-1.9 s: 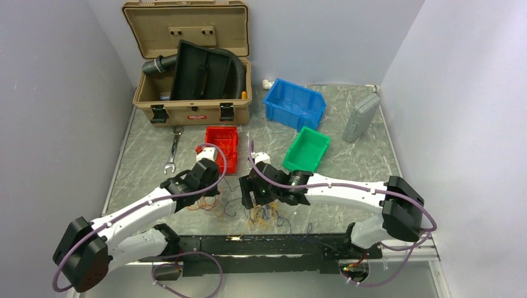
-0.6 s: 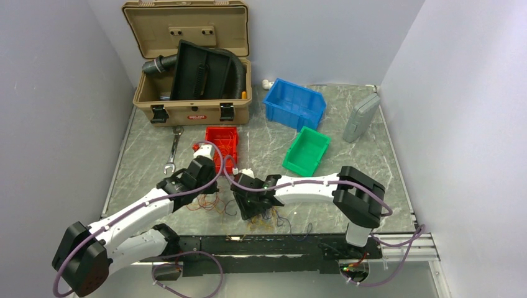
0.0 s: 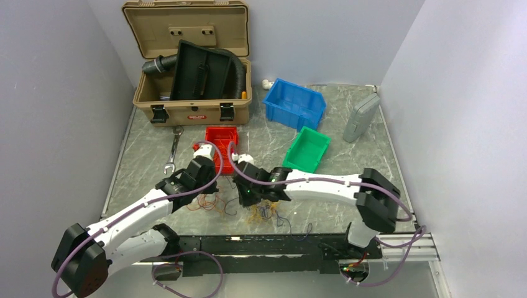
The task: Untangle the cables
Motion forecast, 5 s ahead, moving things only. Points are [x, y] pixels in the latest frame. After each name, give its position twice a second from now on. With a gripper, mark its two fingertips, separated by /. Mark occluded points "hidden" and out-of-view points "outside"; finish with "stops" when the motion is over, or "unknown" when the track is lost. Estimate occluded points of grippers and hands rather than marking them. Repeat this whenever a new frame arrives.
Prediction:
orange cable: [204, 201] [204, 201] [204, 201] [204, 201] [204, 201] [204, 201] [204, 201] [205, 201] [206, 200] [214, 196] [230, 193]
purple cable: [227, 203] [230, 194] [231, 190] [231, 190] [231, 190] [231, 190] [231, 190] [231, 190] [231, 190] [235, 187] [240, 179]
black cable: [253, 208] [287, 172] [307, 150] [310, 148] [307, 152] stops
robot's left gripper: [215, 182]/[215, 182] [215, 182]/[215, 182] [215, 183]/[215, 183] [214, 184]/[214, 184] [213, 184]/[213, 184] [213, 184]/[213, 184] [212, 185]/[212, 185] [213, 184]/[213, 184] [213, 182]/[213, 182] [222, 170]/[222, 170] [236, 163]/[236, 163]
robot's right gripper: [241, 201]/[241, 201] [273, 144]/[273, 144] [317, 103]/[317, 103] [316, 108]/[316, 108] [300, 131]/[300, 131] [291, 141]/[292, 141] [290, 142]/[290, 142] [304, 143]/[308, 145] [307, 135]/[323, 139] [260, 180]/[274, 171] [236, 187]/[244, 173]

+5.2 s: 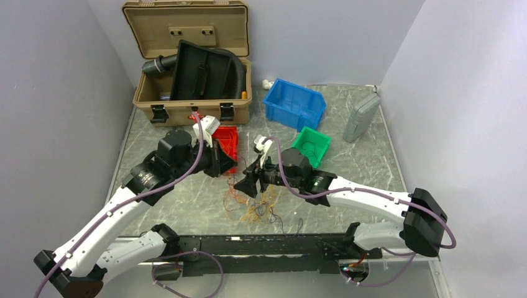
orange cable: [236, 193] [234, 191] [234, 189] [248, 183] [243, 178] [227, 180] [221, 183] [222, 187] [222, 183] [221, 184] [220, 188]
purple cable: [242, 176] [242, 174] [241, 174] [220, 158] [217, 156] [212, 156] [212, 157] [207, 152] stops
robot's left gripper: [237, 163]/[237, 163] [236, 160]/[236, 160] [235, 160]/[235, 160] [194, 116]/[194, 116] [187, 115]/[187, 115] [209, 119]/[209, 119] [211, 118]/[211, 118] [206, 114]/[206, 114] stops
robot's right gripper: [234, 186]/[243, 172] [250, 190]/[263, 182] [242, 189]/[244, 188] [277, 198]/[277, 198] [294, 197]/[305, 199] [252, 190]/[268, 177] [219, 190]/[230, 176] [226, 186]/[226, 186] [218, 194]/[225, 180] [209, 188]/[216, 175] [219, 189]/[219, 188]

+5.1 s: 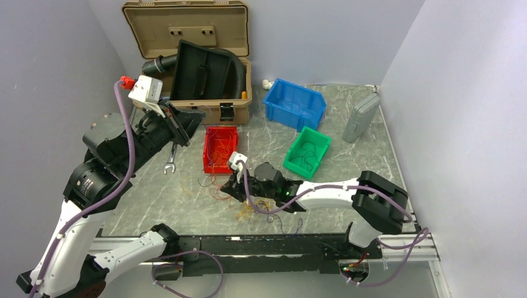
orange cable: [220, 189] [220, 190] [219, 190] [218, 189] [221, 185] [236, 162] [251, 163] [251, 174] [237, 186] [216, 187] [215, 187]
purple cable: [207, 156] [205, 156] [204, 155] [203, 155] [201, 134] [185, 138] [187, 139] [173, 151] [188, 160] [198, 162] [203, 164]
robot's left gripper: [205, 112]/[205, 112] [198, 112]/[198, 112] [200, 113]/[200, 113] [205, 113]/[205, 113] [190, 110]/[190, 110] [160, 108]/[160, 108] [143, 114]/[143, 114] [113, 133]/[113, 133] [181, 118]/[181, 118] [189, 118]/[189, 118] [189, 119]/[189, 119]
robot's right gripper: [220, 189]/[220, 189] [236, 198]/[242, 188] [219, 183]/[234, 162] [216, 172]/[227, 152] [233, 169]/[233, 169] [300, 178]/[300, 178] [333, 185]/[334, 185] [349, 179]/[350, 180] [279, 184]/[296, 174] [231, 182]/[241, 164] [222, 179]/[230, 160]

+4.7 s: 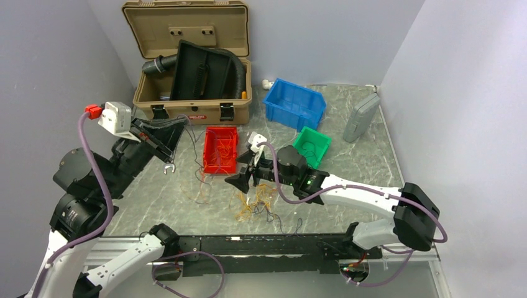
orange cable: [209, 185] [218, 188] [210, 188] [210, 183] [242, 189] [265, 192] [271, 194] [276, 193] stops
purple cable: [198, 161] [206, 166] [201, 169] [198, 168] [174, 156] [152, 150] [186, 160] [247, 149] [284, 133] [300, 129] [315, 114]
robot's left gripper: [188, 118]/[188, 118] [189, 120]/[189, 120] [191, 123]/[191, 123] [192, 122]/[192, 122] [140, 113]/[140, 113] [118, 122]/[118, 122] [179, 114]/[179, 114] [252, 101]/[252, 101] [293, 93]/[293, 93] [310, 112]/[310, 112] [314, 92]/[314, 92]
robot's right gripper: [225, 179]/[234, 160] [217, 181]/[225, 160] [204, 180]/[211, 160] [198, 172]/[198, 172] [232, 175]/[232, 174] [277, 177]/[277, 176] [273, 188]/[294, 177] [286, 164]/[310, 154] [326, 155]/[353, 153] [333, 157]/[360, 157] [313, 159]/[340, 155]

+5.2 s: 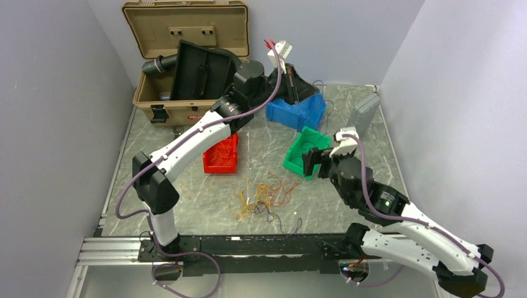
purple cable: [324, 105] [321, 105] [313, 117] [308, 132] [307, 144] [307, 154] [301, 153] stops
robot's left gripper: [318, 90]/[318, 90] [319, 92]/[319, 92] [313, 91]/[313, 91] [303, 124]/[303, 124] [295, 137]/[295, 137] [307, 137]/[307, 137] [296, 144]/[304, 147] [286, 122]/[302, 129] [248, 169]/[266, 179] [227, 165]/[248, 175] [208, 167]/[231, 175]
robot's right gripper: [303, 153]/[329, 149] [291, 139]/[305, 134] [305, 132]/[305, 132] [308, 149]/[308, 149] [303, 152]/[317, 153] [317, 141]/[338, 147] [327, 144]/[348, 153] [312, 158]/[332, 163] [281, 181]/[301, 186] [283, 177]/[300, 188] [292, 179]/[292, 179]

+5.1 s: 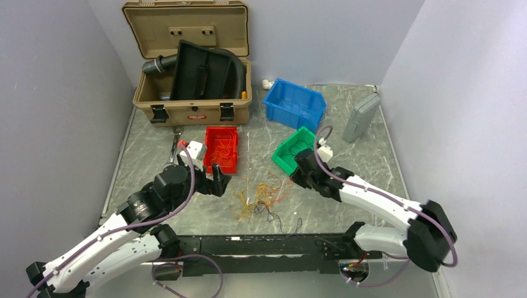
orange cable: [277, 191] [274, 156] [271, 121] [239, 103] [218, 96] [212, 97] [209, 94] [201, 87] [205, 102] [213, 124] [220, 147]
robot's left gripper: [207, 168]/[230, 175] [211, 165]/[232, 175] [218, 158]/[239, 169] [187, 161]/[213, 160] [166, 168]/[191, 161] [167, 169]/[192, 163] [177, 166]/[202, 162] stops
robot's right gripper: [292, 175]/[292, 175] [286, 126]/[286, 126] [269, 88]/[269, 88] [232, 75]/[232, 75] [206, 71]/[207, 71] [202, 73]/[202, 73] [198, 73]/[198, 73] [189, 62]/[189, 62] [199, 97]/[199, 97] [212, 118]/[213, 118] [223, 144]/[223, 144]

